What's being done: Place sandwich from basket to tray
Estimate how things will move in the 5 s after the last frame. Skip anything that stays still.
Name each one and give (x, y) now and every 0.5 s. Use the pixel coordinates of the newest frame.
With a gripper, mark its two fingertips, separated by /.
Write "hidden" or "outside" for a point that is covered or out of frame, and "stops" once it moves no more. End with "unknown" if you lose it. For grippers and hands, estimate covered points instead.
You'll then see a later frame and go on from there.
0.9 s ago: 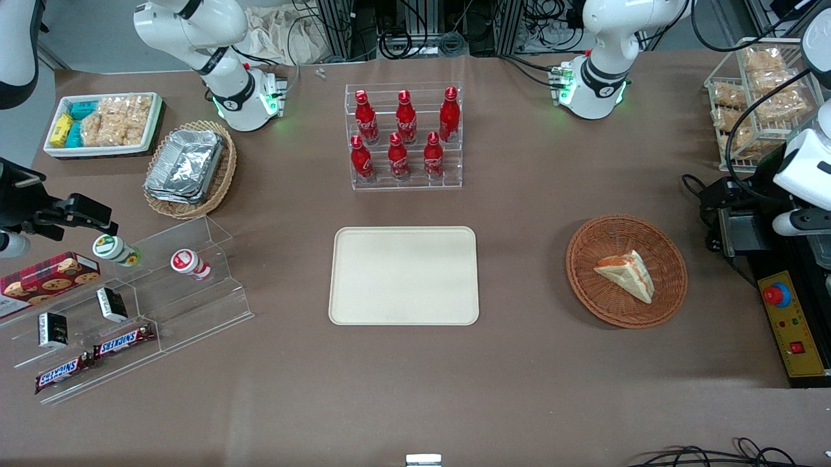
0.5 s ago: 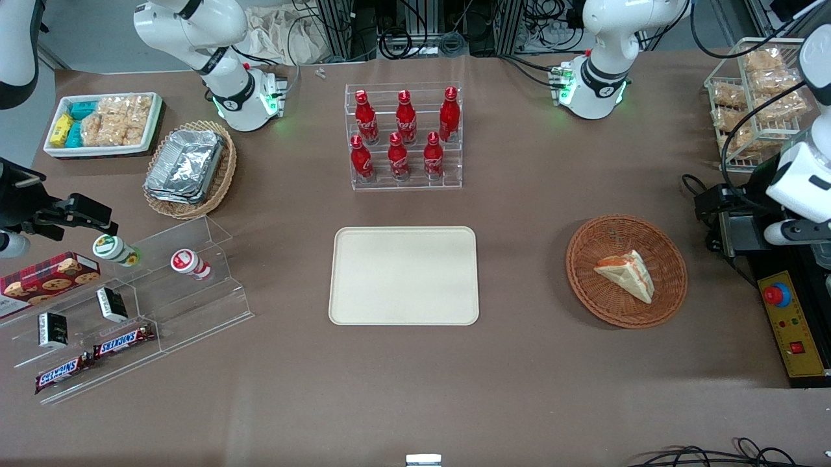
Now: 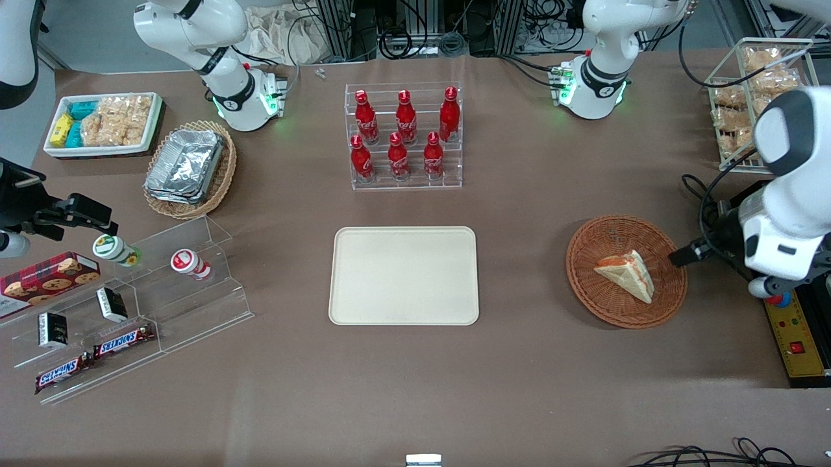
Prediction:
triangular sandwich: (628, 275) (628, 275) (628, 275) (628, 275) (630, 277) (633, 280) (638, 282) (646, 283) hidden hidden hidden
gripper: (677, 267)/(715, 248) (646, 280)/(667, 250) (636, 273)/(656, 244) (626, 275)/(645, 247) (618, 277)/(636, 250) (624, 275)/(630, 265) (640, 274)/(645, 267) (643, 273)/(650, 270) (565, 271)/(573, 271) (472, 278)/(479, 278) (457, 279)/(463, 279)

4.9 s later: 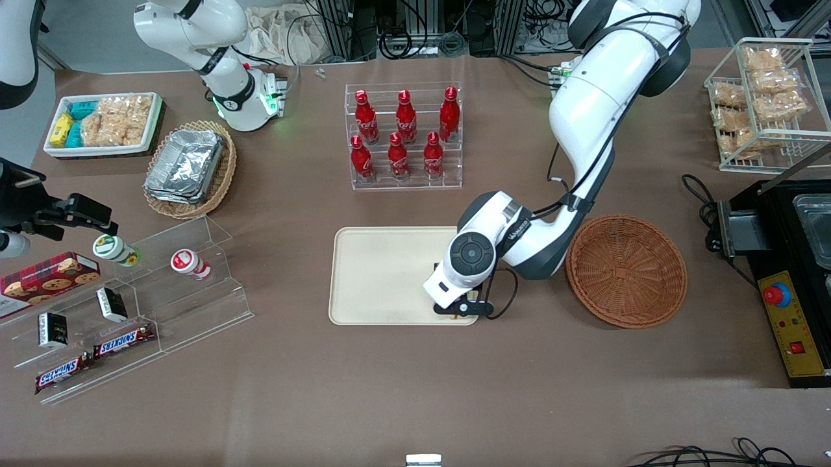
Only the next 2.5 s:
gripper: (458, 278)/(464, 278) (447, 280)/(463, 279) (467, 281)/(507, 275) (571, 279)/(616, 265) (648, 246)/(696, 232) (663, 232)/(712, 225)

